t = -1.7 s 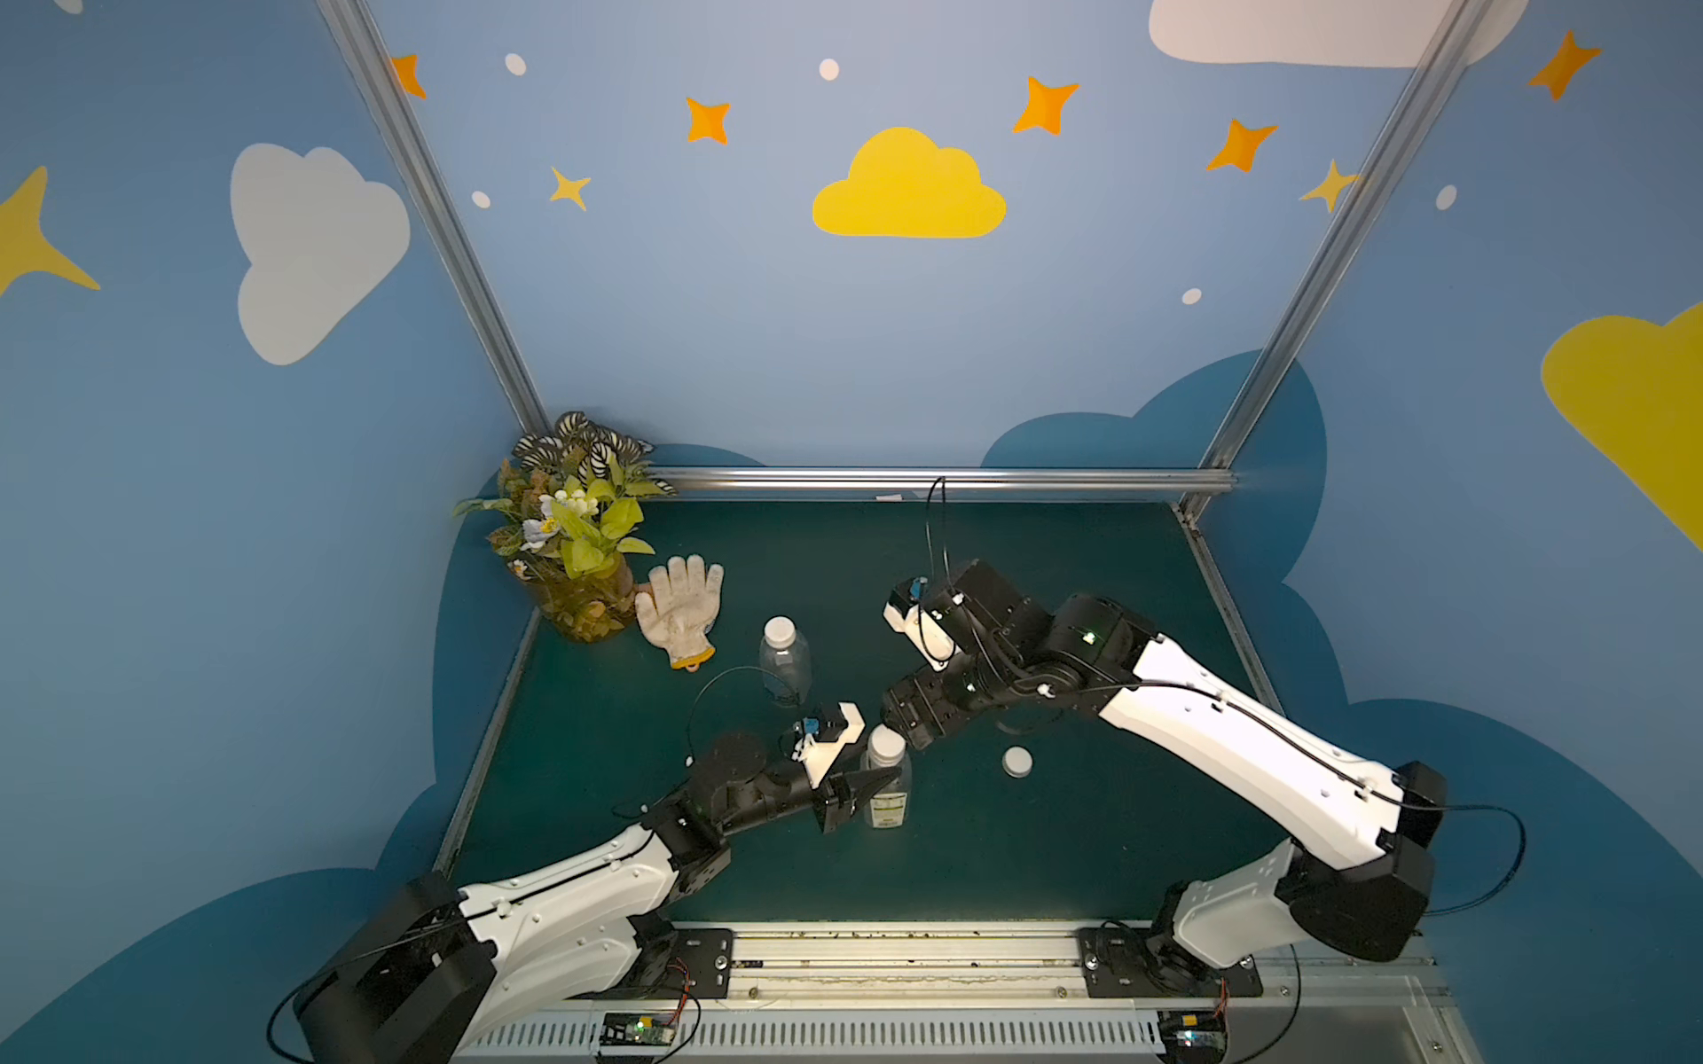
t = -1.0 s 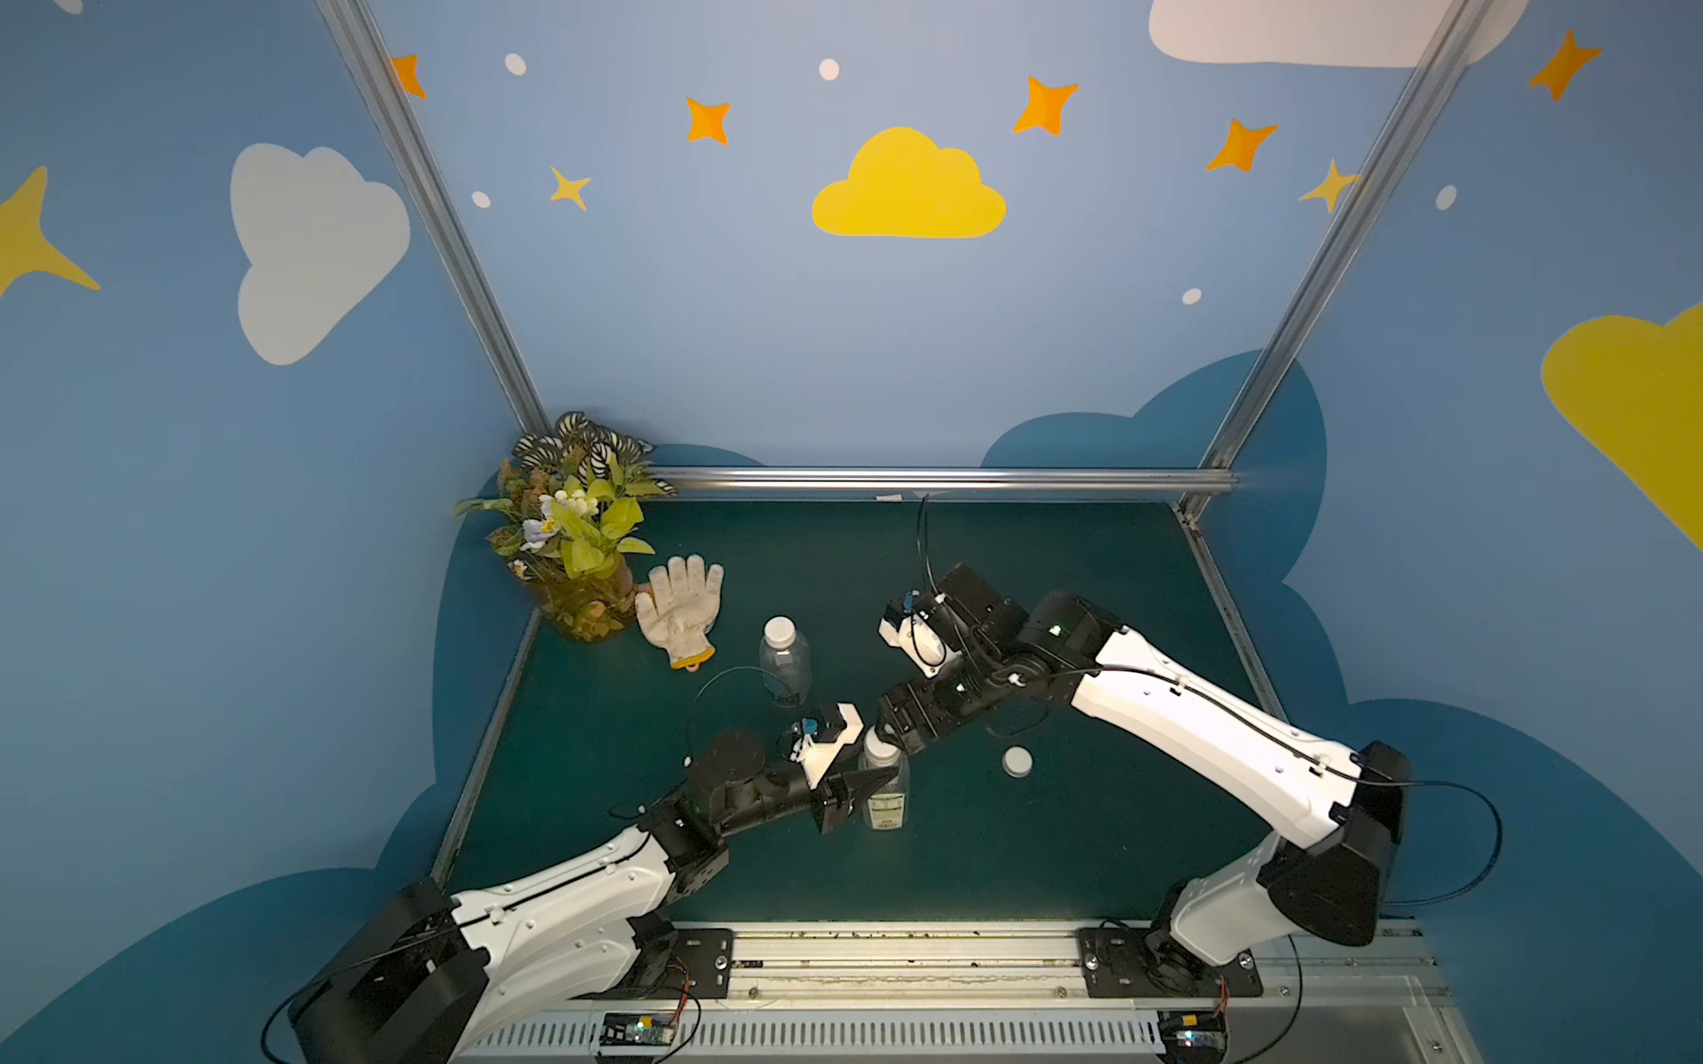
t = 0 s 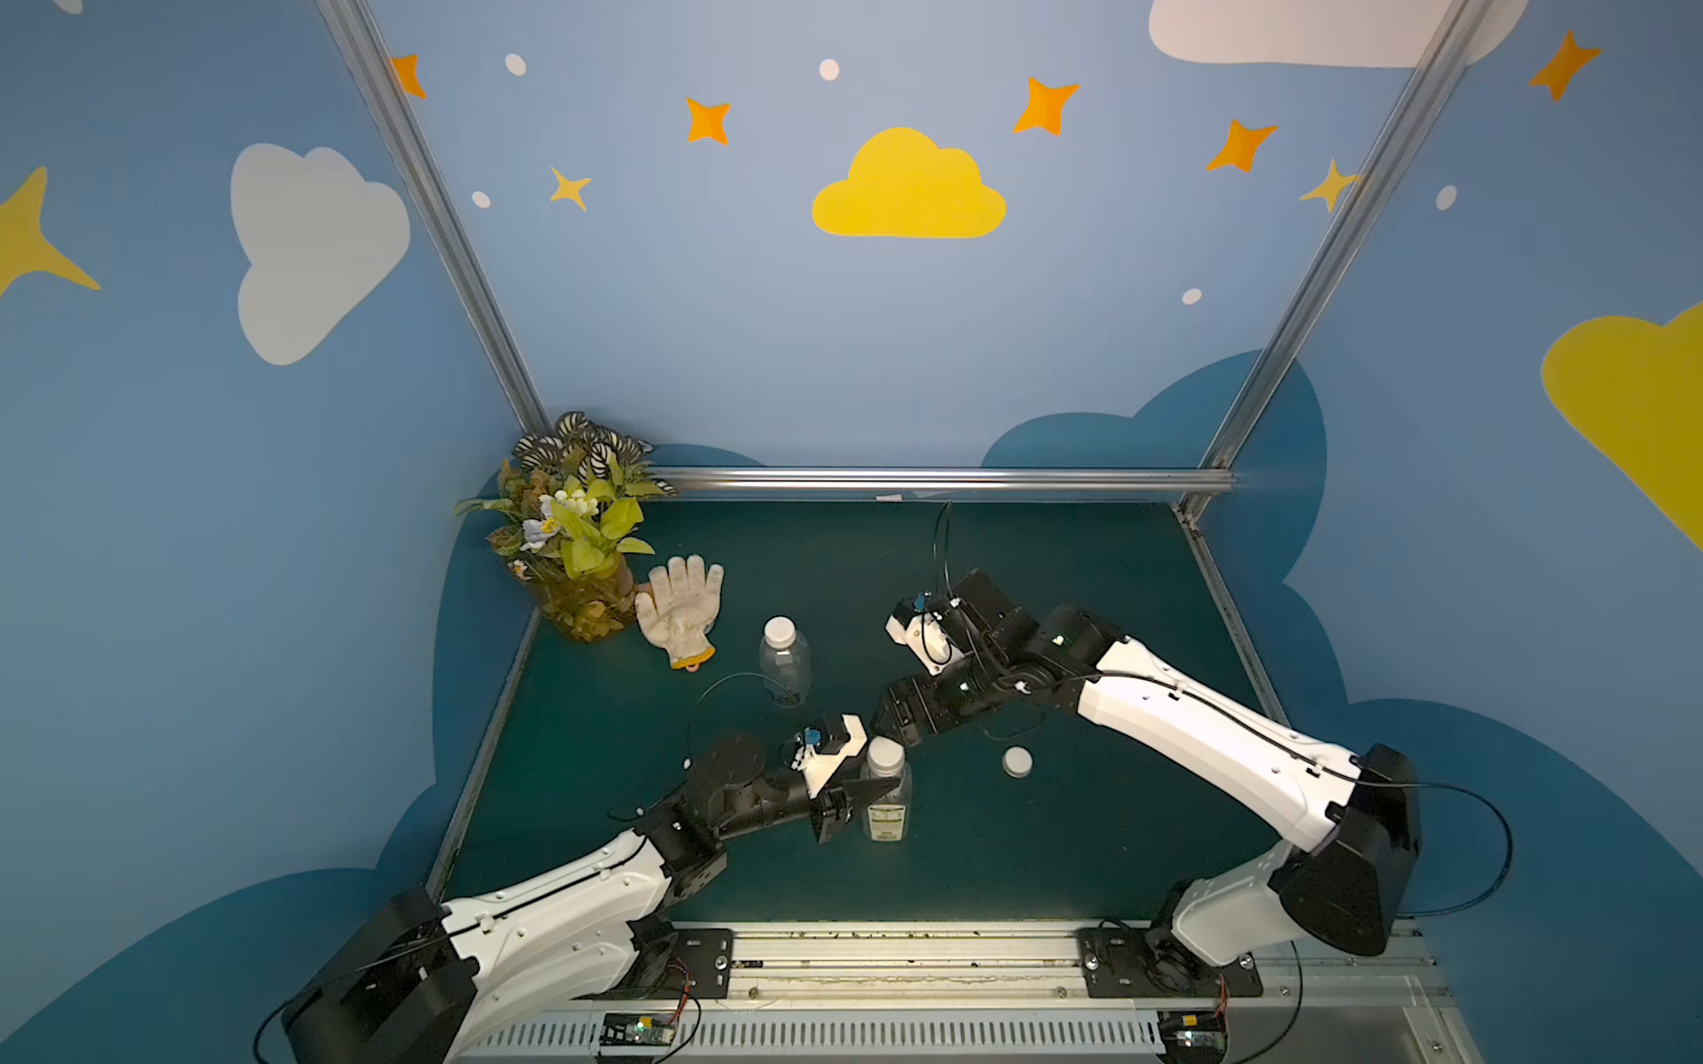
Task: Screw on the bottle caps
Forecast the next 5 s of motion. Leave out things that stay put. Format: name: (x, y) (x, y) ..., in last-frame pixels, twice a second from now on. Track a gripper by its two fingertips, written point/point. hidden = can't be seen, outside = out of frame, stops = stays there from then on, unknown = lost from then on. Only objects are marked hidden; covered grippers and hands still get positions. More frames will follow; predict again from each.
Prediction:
right gripper: (899, 745)/(878, 718) (896, 765)/(883, 731) (894, 785)/(888, 743) (890, 799)/(890, 752) (885, 789)/(886, 751) (879, 780)/(881, 749) (872, 772)/(883, 747) (868, 763)/(892, 747) (868, 761)/(894, 743) (890, 777)/(903, 742) (902, 787)/(903, 743)

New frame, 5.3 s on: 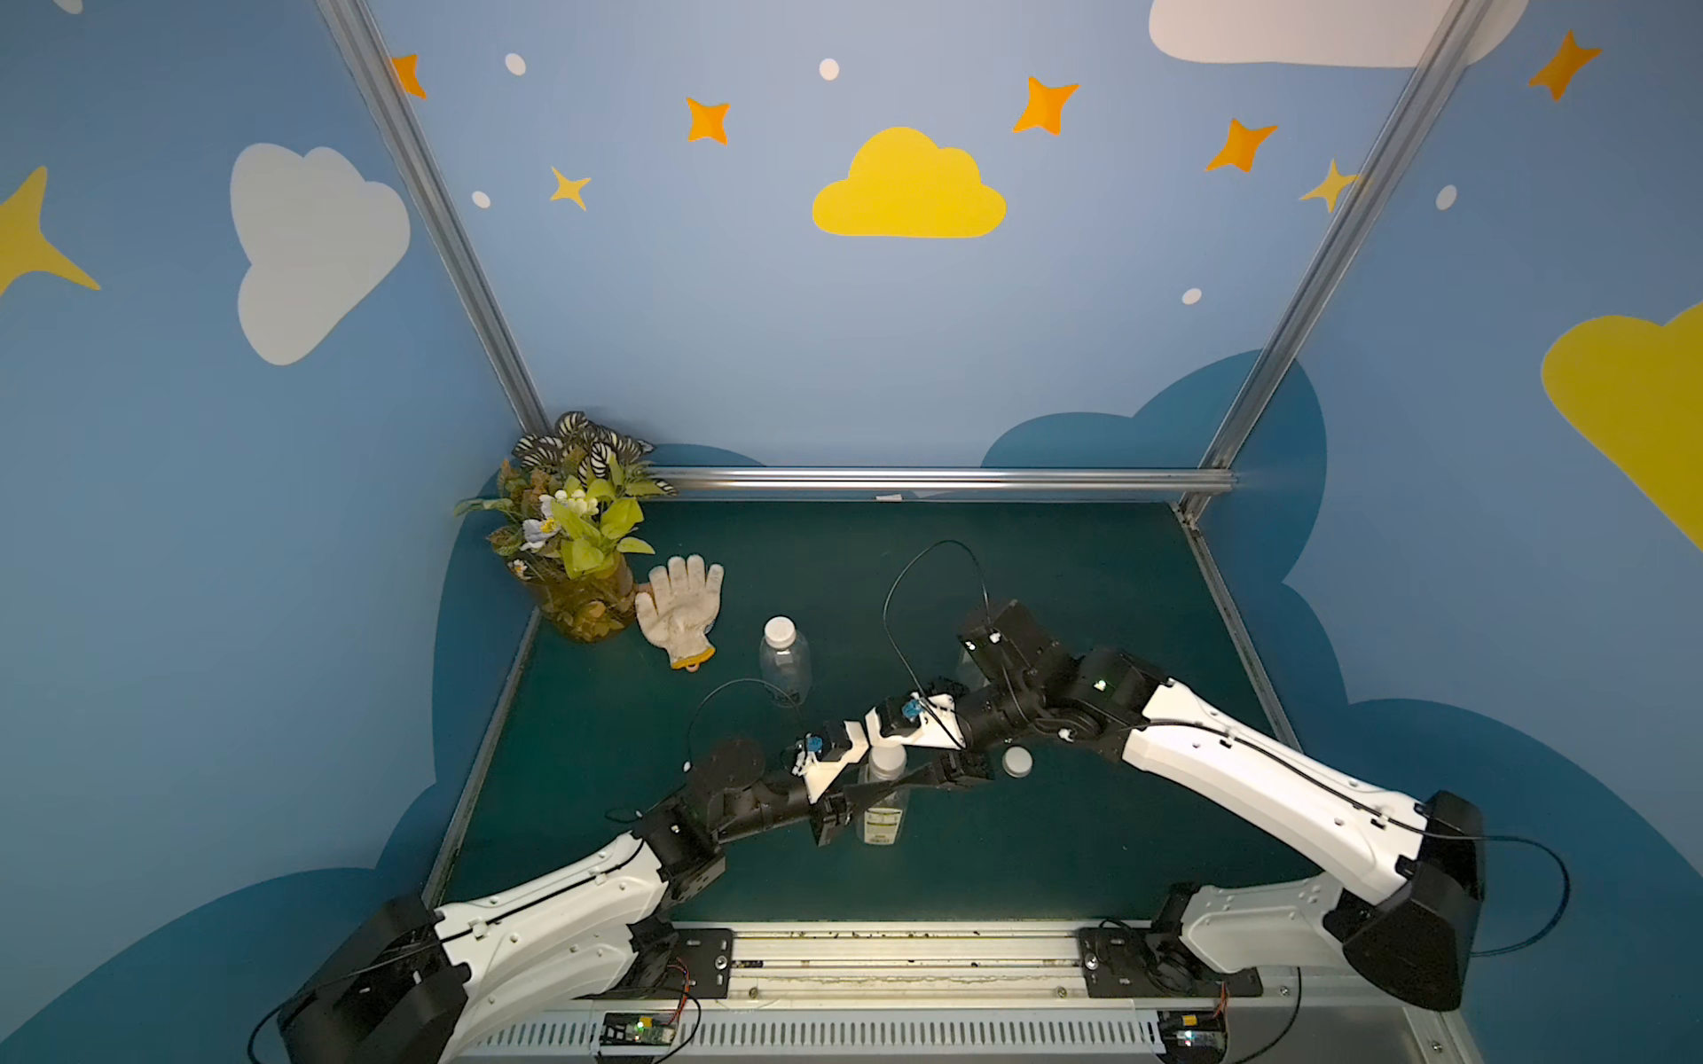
slim labelled bottle: (884, 801) (882, 801) (881, 801) (879, 801) (878, 799) (878, 797) (878, 796) (879, 787) (880, 777) (876, 753) (864, 708)
white bottle cap: (886, 755) (884, 755) (882, 754) (879, 753) (876, 751) (878, 750) (880, 750) (882, 742) (883, 732) (878, 708) (863, 664)
left gripper: (873, 771)/(899, 787) (869, 773)/(896, 789) (868, 774)/(894, 788) (868, 774)/(894, 787) (865, 772)/(892, 785) (865, 770)/(891, 784) (865, 769)/(891, 782) (862, 765)/(891, 781) (859, 761)/(891, 780) (847, 751)/(883, 771) (821, 733)/(863, 750)
right gripper: (894, 782)/(891, 745) (882, 777)/(881, 746) (874, 772)/(874, 747) (866, 771)/(877, 747) (861, 765)/(884, 747) (870, 772)/(899, 750) (883, 783)/(915, 752) (880, 770)/(911, 744) (872, 751)/(902, 733) (862, 722)/(891, 708) (849, 677)/(877, 664)

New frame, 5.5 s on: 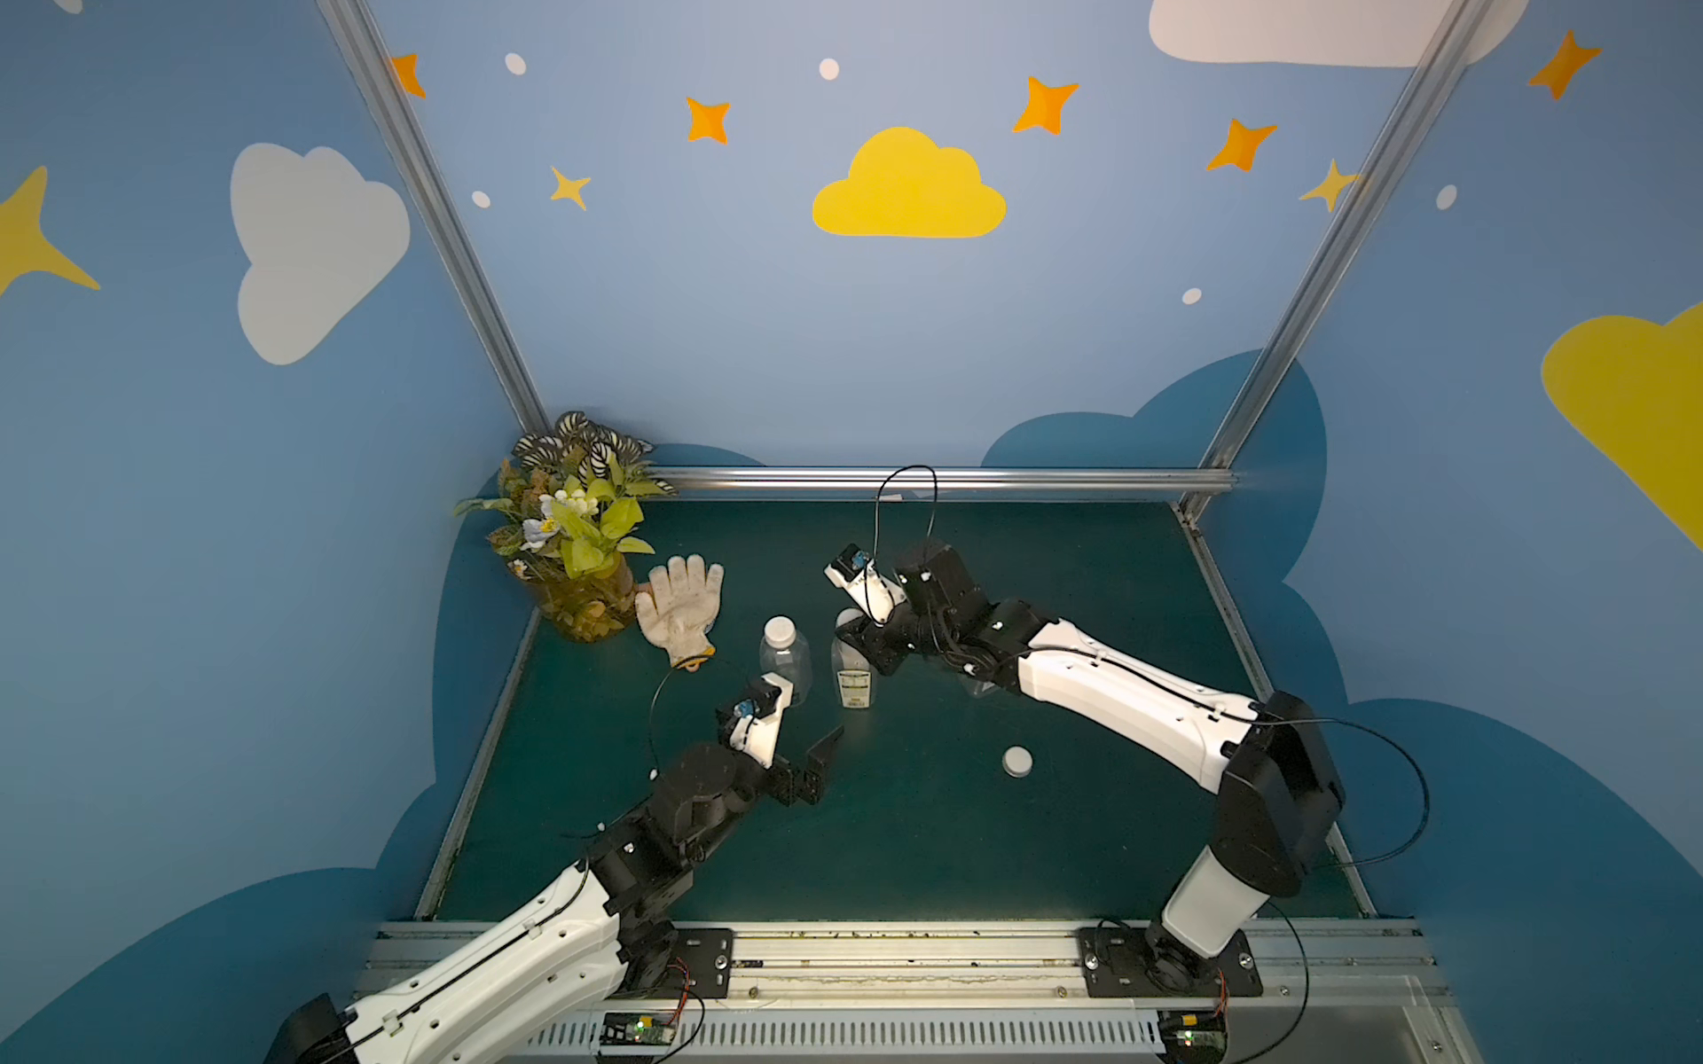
square clear bottle: (993, 652) (993, 652) (993, 652) (993, 652) (993, 652) (993, 652) (993, 652) (993, 652) (986, 667) (951, 706) (917, 745)
left gripper: (796, 716)/(843, 729) (798, 717)/(845, 731) (800, 719)/(848, 733) (803, 721)/(851, 735) (806, 724)/(854, 737) (808, 725)/(856, 740) (809, 726)/(857, 742) (811, 726)/(859, 742) (823, 730)/(874, 749) (828, 735)/(878, 755) (832, 741)/(883, 762)
right gripper: (835, 633)/(862, 620) (835, 639)/(868, 620) (873, 640)/(898, 615) (935, 639)/(945, 608) (998, 638)/(993, 601) (996, 638)/(989, 603) (996, 640)/(987, 606) (998, 644)/(988, 613) (991, 658)/(980, 631) (957, 702)/(943, 673) (922, 747)/(907, 715)

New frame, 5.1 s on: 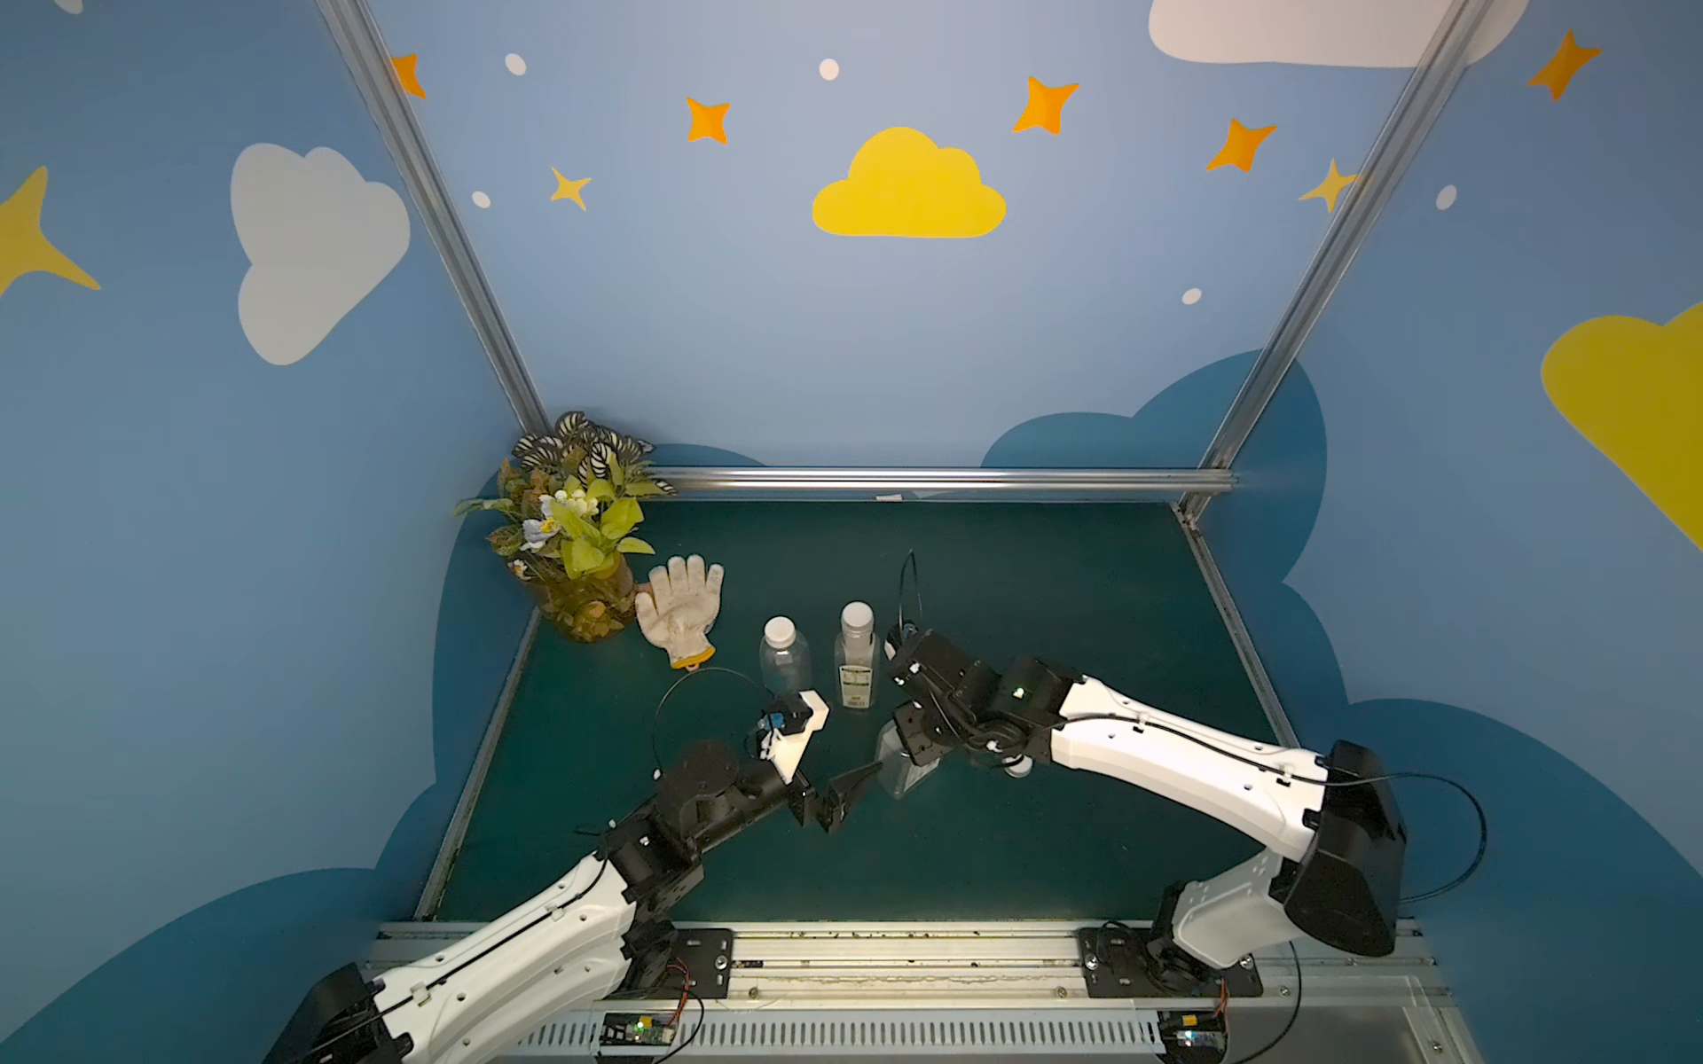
left gripper: (833, 742)/(884, 763) (836, 744)/(887, 767) (854, 750)/(898, 777) (869, 749)/(910, 779) (876, 744)/(919, 773) (880, 739)/(921, 763) (876, 738)/(916, 758) (870, 743)/(908, 763) stops
right gripper: (915, 755)/(899, 724) (904, 754)/(886, 720) (922, 745)/(903, 705) (954, 742)/(940, 698) (977, 745)/(968, 700) (978, 748)/(970, 703) (986, 766)/(976, 721) (999, 782)/(992, 738) (1006, 786)/(999, 747) (1001, 767)/(990, 731) (1002, 761)/(990, 726)

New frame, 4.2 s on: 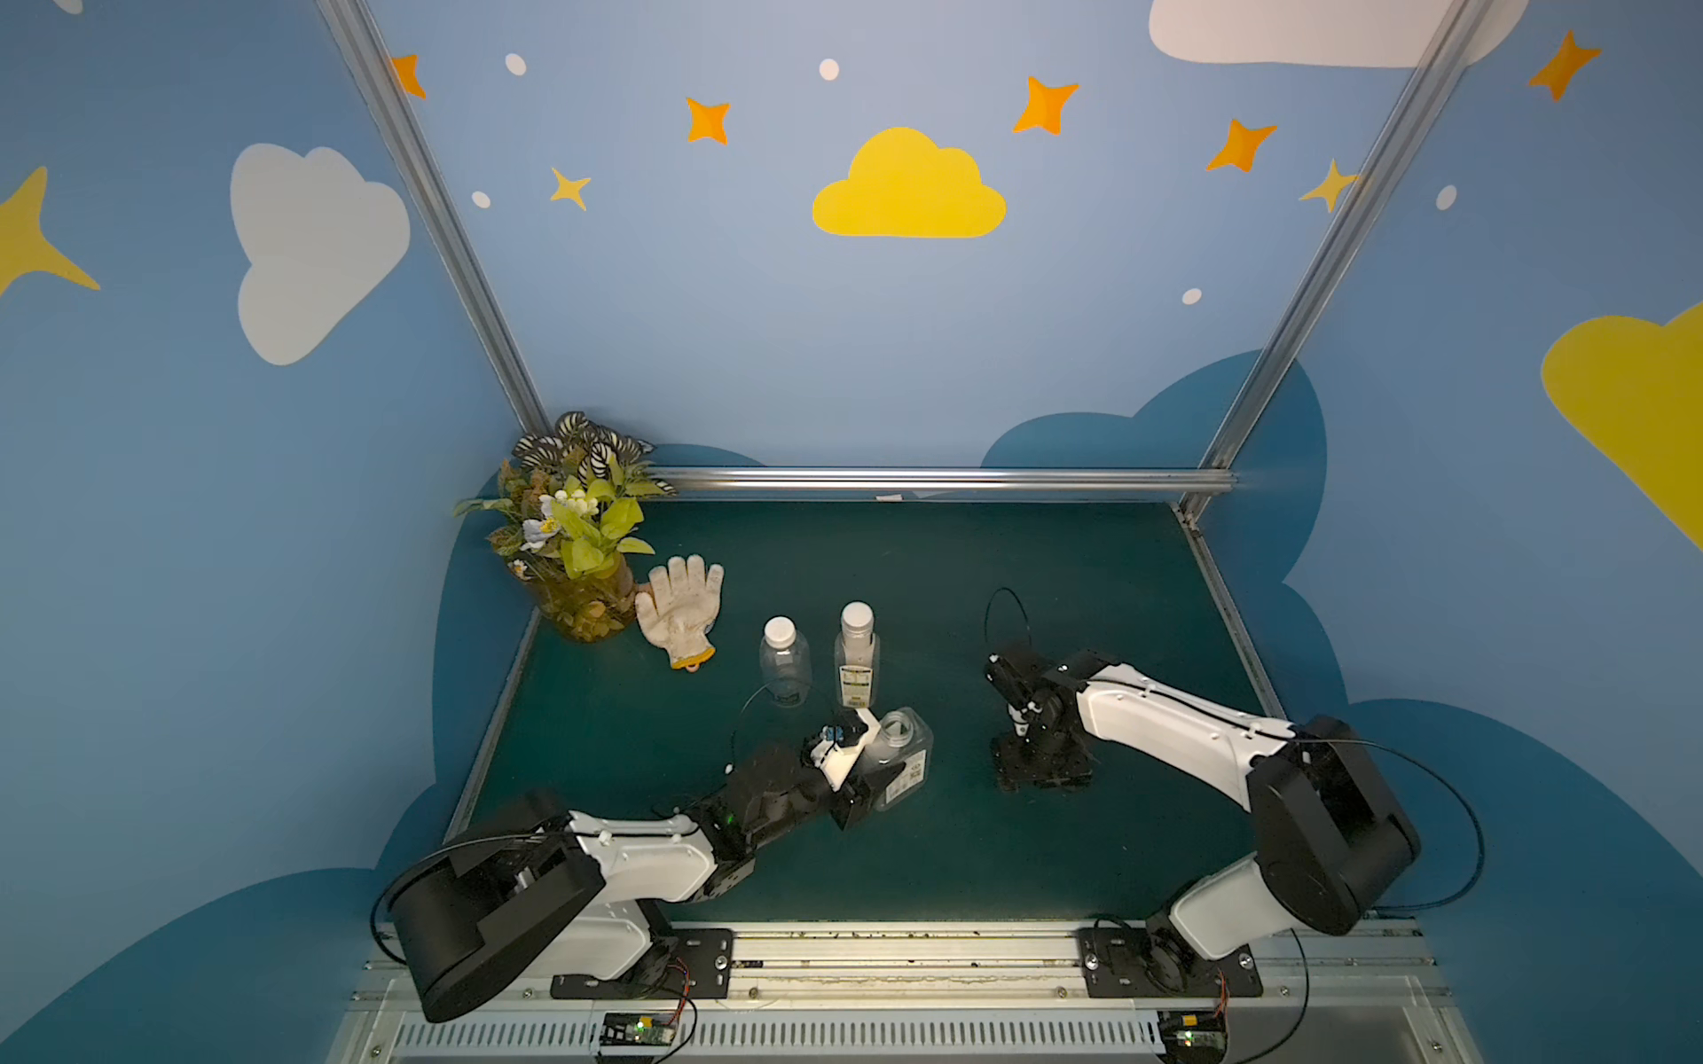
right gripper: (1006, 787)/(998, 750) (998, 753)/(985, 718) (1005, 766)/(994, 731) (1009, 773)/(998, 741) (1009, 776)/(998, 747) (992, 768)/(980, 742) (962, 751)/(948, 726) (931, 734)/(915, 710) (921, 742)/(906, 719) (911, 751)/(897, 729) (905, 755)/(891, 734)

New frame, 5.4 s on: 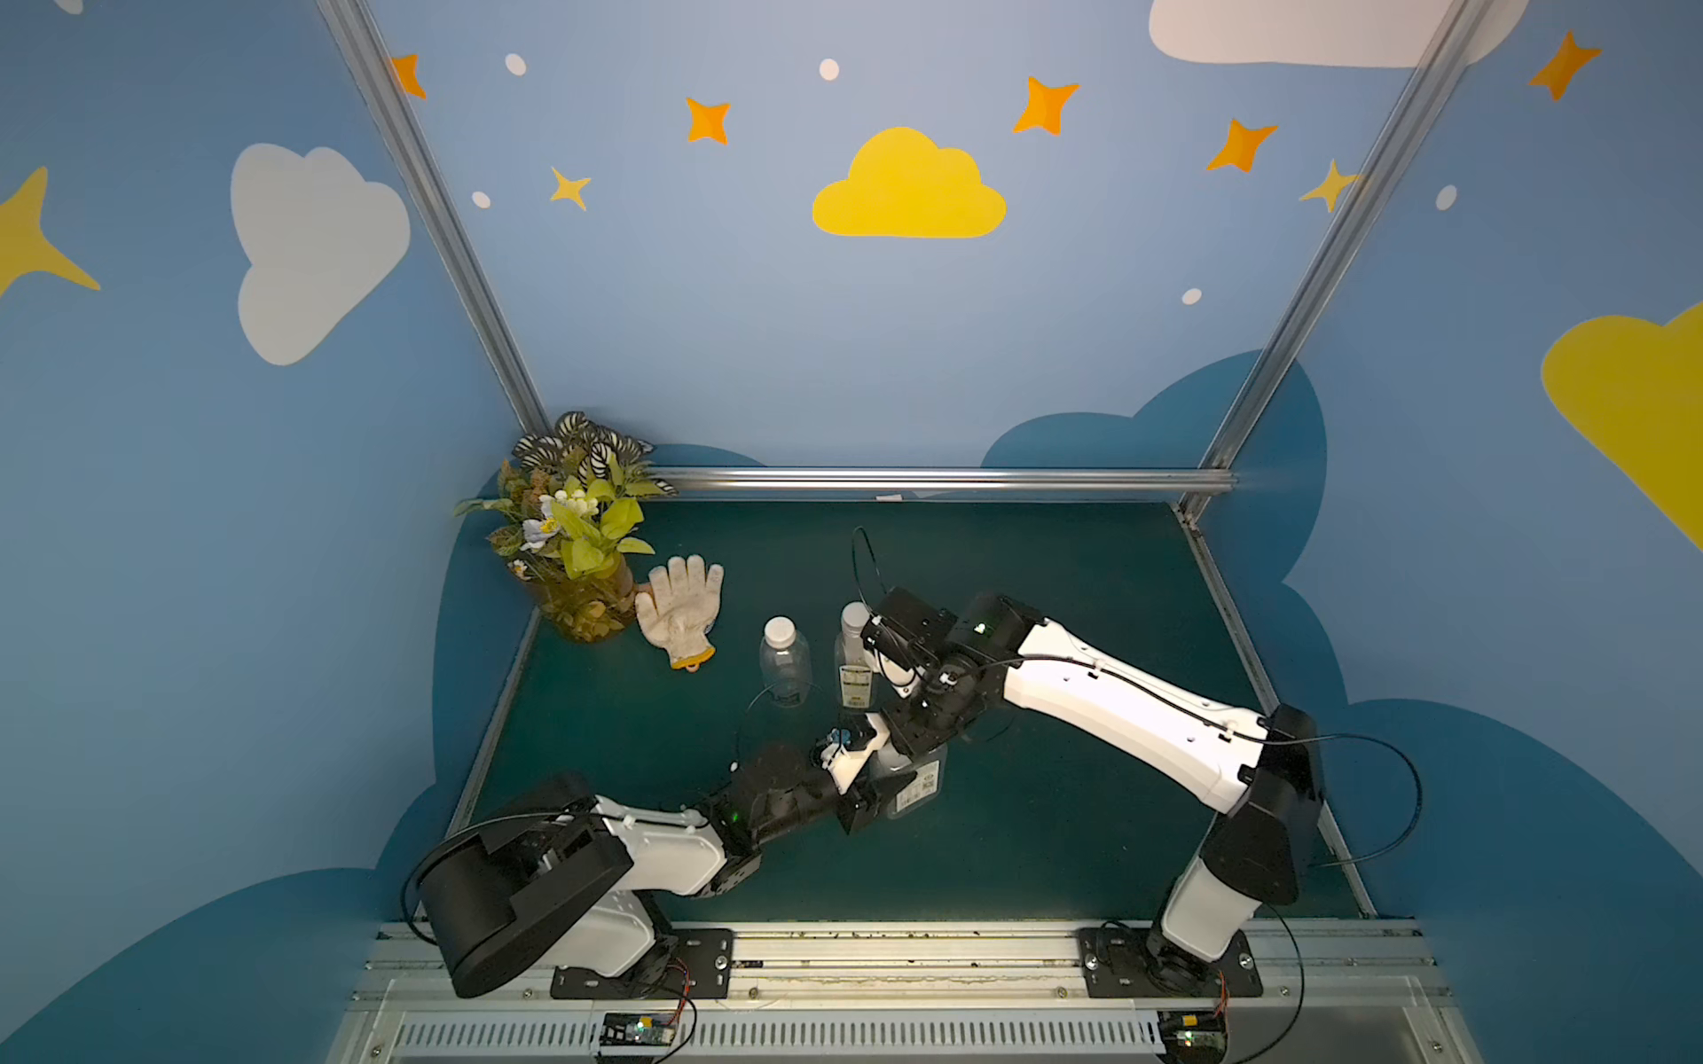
square clear bottle: (907, 766) (908, 766) (909, 766) (910, 766) (911, 767) (912, 768) (913, 769) (914, 769) (915, 769) (886, 747) (841, 716)
left gripper: (878, 750)/(918, 774) (879, 750)/(919, 773) (880, 750)/(920, 772) (881, 750)/(921, 771) (881, 750)/(921, 772) (881, 750)/(921, 774) (883, 750)/(922, 774) (884, 750)/(925, 774) (884, 750)/(926, 774) (857, 734)/(899, 752) (817, 710)/(860, 718)
right gripper: (905, 755)/(891, 734) (905, 754)/(891, 733) (905, 753)/(891, 732) (905, 753)/(891, 731) (905, 752)/(891, 731) (905, 751)/(891, 729) (905, 748)/(891, 727) (906, 744)/(891, 721) (915, 735)/(899, 710) (941, 728)/(927, 699) (968, 726)/(955, 694)

